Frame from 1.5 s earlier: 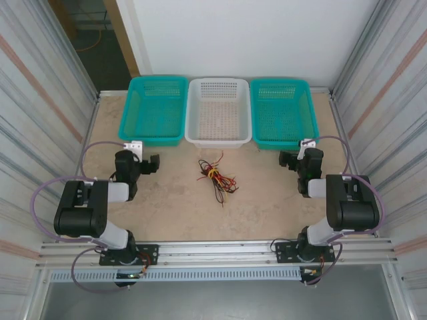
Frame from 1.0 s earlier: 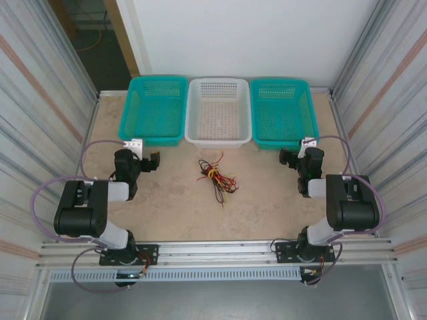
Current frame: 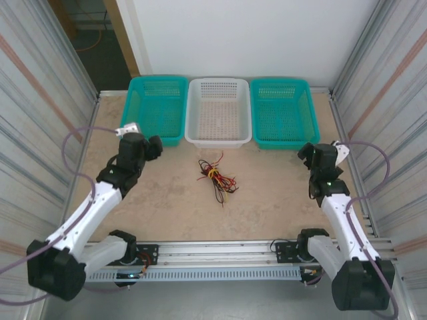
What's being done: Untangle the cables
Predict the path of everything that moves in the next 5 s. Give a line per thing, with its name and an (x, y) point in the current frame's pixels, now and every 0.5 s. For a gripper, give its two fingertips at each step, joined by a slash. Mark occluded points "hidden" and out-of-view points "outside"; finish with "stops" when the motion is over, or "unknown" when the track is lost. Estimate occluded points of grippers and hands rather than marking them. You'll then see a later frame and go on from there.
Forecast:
yellow cable: (216, 177) (215, 176) (215, 176) (214, 173) (218, 165) (217, 161) (216, 160) (220, 161) (218, 163) (214, 163) (210, 165)
red cable: (220, 177) (220, 176) (221, 176) (219, 173) (223, 163) (220, 159) (219, 158) (222, 159) (219, 161) (214, 162) (211, 165)
black cable: (216, 179) (216, 179) (216, 179) (216, 176) (220, 164) (219, 159) (217, 159) (220, 162) (218, 165) (214, 165) (212, 170)
tangle of red, black and yellow cables: (218, 178) (218, 178) (218, 177) (217, 175) (220, 165) (218, 161) (216, 159) (220, 162) (217, 165) (213, 166) (211, 169)
robot's left gripper: (137, 146)/(156, 140) (208, 172)/(225, 171) (210, 174)/(218, 172) (211, 172)/(211, 172) (216, 162)/(216, 162) (211, 158)/(212, 158) (210, 158)/(210, 158) (178, 151)/(193, 149) (197, 155)/(205, 155) (213, 155)/(215, 157) (207, 153)/(210, 155)
robot's right gripper: (309, 148)/(329, 164) (262, 163)/(287, 167) (261, 161)/(285, 165) (256, 161)/(281, 162) (240, 159)/(259, 157) (218, 170)/(236, 164) (216, 166)/(222, 163) (229, 163)/(230, 162) (220, 171)/(221, 170) (214, 172)/(215, 170) (213, 175)/(214, 174)

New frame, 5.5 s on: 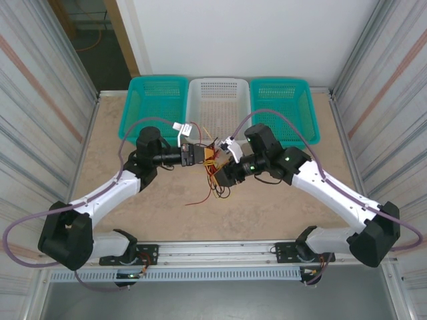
yellow cable: (210, 167) (208, 165) (206, 164) (206, 165) (209, 165) (217, 163) (222, 154) (215, 150) (203, 143) (200, 139) (203, 138)
red cable: (211, 165) (212, 167) (209, 166) (209, 167) (212, 167) (218, 164) (224, 153) (217, 147) (203, 138) (201, 135) (207, 135)
black cable: (213, 171) (211, 170) (209, 169) (209, 170) (211, 170) (217, 166) (223, 154) (214, 149) (202, 140) (200, 137) (205, 137)
tangle of red, black and yellow cables: (211, 168) (210, 168) (208, 168) (207, 169) (210, 169) (215, 164) (220, 154) (213, 149) (200, 140) (198, 138) (203, 137)
robot's left gripper: (212, 154)/(213, 154) (205, 153)/(205, 153) (202, 152)/(203, 151) (202, 153)/(203, 153) (202, 154)/(203, 153) (213, 150)/(213, 150) (214, 138)/(214, 138) (198, 134)/(198, 134) (189, 131)/(189, 131) (183, 130)/(184, 130) (188, 128)/(189, 128)
robot's right gripper: (212, 178)/(217, 172) (240, 152)/(252, 148) (216, 162)/(225, 156) (214, 162)/(219, 159) (217, 160)/(218, 160) (227, 141)/(227, 141) (224, 139)/(224, 139) (220, 154)/(221, 154) (232, 149)/(240, 150) (210, 166)/(223, 163) (194, 154)/(203, 155)

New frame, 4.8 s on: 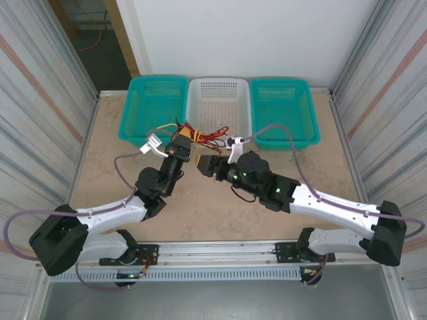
yellow cable: (202, 140) (206, 135) (215, 141) (215, 147) (216, 142) (281, 119) (279, 111) (250, 120) (244, 123) (228, 132) (218, 135)
red cable: (206, 136) (209, 133) (219, 137) (207, 146) (180, 151) (163, 159) (177, 166) (222, 189) (222, 189) (220, 183) (220, 183)
black cable: (204, 138) (207, 135) (217, 139) (207, 147) (181, 150) (164, 159) (175, 169) (220, 189) (220, 192) (216, 189) (216, 189)
tangle of red, black and yellow cables: (202, 138) (205, 135) (215, 138) (204, 146) (178, 150) (162, 159) (175, 169) (222, 191) (222, 193) (220, 189) (220, 189)
robot's left gripper: (186, 130)/(187, 130) (190, 127)/(190, 127) (197, 123)/(197, 123) (200, 141)/(200, 140) (165, 151)/(166, 150) (145, 156)/(145, 155) (159, 162)/(160, 161) (208, 177)/(210, 177) (202, 171)/(217, 170) (197, 150)/(207, 151) (192, 154)/(202, 152)
robot's right gripper: (198, 157)/(209, 157) (194, 153)/(198, 153) (202, 160)/(202, 160) (236, 144)/(236, 144) (232, 130)/(232, 130) (305, 123)/(305, 123) (314, 121)/(314, 121) (295, 121)/(295, 121) (287, 122)/(287, 122) (264, 126)/(264, 126) (253, 129)/(254, 129)

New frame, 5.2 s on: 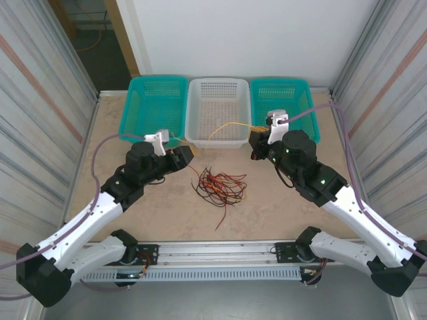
yellow cable: (213, 137) (211, 140) (155, 105) (142, 99) (161, 105) (170, 109) stops
robot's left gripper: (187, 153)/(194, 151) (191, 152)/(191, 152) (141, 106)/(141, 106) (127, 110)/(128, 110) (132, 118)/(139, 97) (141, 112)/(152, 99) (180, 160)/(194, 157) (192, 182)/(203, 179) (192, 178)/(202, 174) (195, 178)/(208, 174) (201, 179)/(212, 175)
robot's right gripper: (252, 129)/(252, 129) (250, 130)/(254, 130) (251, 135)/(268, 134) (247, 144)/(263, 142) (248, 145)/(263, 143) (250, 146)/(266, 144) (239, 166)/(256, 164) (220, 178)/(234, 175) (218, 182)/(224, 181) (219, 179)/(219, 179) (220, 172)/(220, 172)

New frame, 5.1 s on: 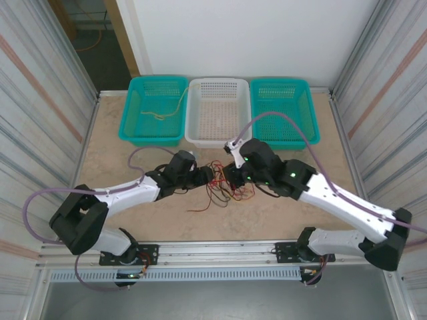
red cable: (223, 179) (230, 162) (222, 167) (222, 171) (223, 176) (235, 164) (257, 137) (284, 109) (298, 95) (283, 112) (283, 122)
black cable: (220, 184) (222, 171) (215, 175) (215, 177) (214, 180) (211, 176) (210, 171) stops
tangle of red, black and yellow cables: (223, 186) (227, 169) (224, 176) (224, 179) (223, 182) (218, 180) (214, 179) stops
robot's left gripper: (201, 179)/(212, 176) (191, 185)/(203, 180) (182, 161)/(199, 159) (197, 164)/(215, 165) (206, 171)/(221, 171) (210, 168)/(220, 165) (195, 184)/(207, 180) (193, 188)/(204, 183) (194, 173)/(205, 169) (184, 173)/(197, 170) (180, 177)/(194, 174)
robot's right gripper: (223, 169)/(224, 169) (242, 148)/(242, 148) (231, 152)/(231, 152) (220, 160)/(220, 160) (217, 156)/(218, 156) (235, 150)/(236, 150) (279, 123)/(279, 123) (304, 99)/(304, 99) (306, 64)/(307, 65) (294, 72)/(302, 74) (277, 105)/(287, 108)

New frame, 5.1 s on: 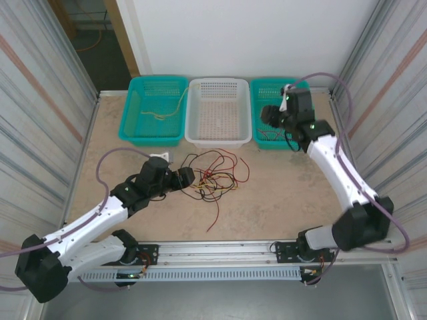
black cable: (208, 171) (208, 171) (208, 171) (210, 171) (213, 171) (213, 171) (214, 169) (213, 166) (206, 156) (200, 135) (209, 103)
robot's left gripper: (179, 177)/(193, 174) (180, 181)/(193, 177) (177, 175)/(189, 170) (174, 177)/(185, 172) (190, 180)/(199, 175) (195, 175)/(203, 169) (202, 170)/(202, 169) (210, 164)/(210, 164) (200, 146)/(201, 146) (187, 136)/(187, 136) (202, 96)/(202, 96)
robot's right gripper: (266, 112)/(277, 114) (224, 174)/(236, 171) (210, 181)/(221, 178) (208, 182)/(214, 180) (220, 191)/(222, 190) (216, 188)/(223, 185) (216, 180)/(226, 177) (215, 167)/(226, 164) (226, 181)/(236, 179) (237, 168)/(248, 168) (240, 169)/(255, 169)

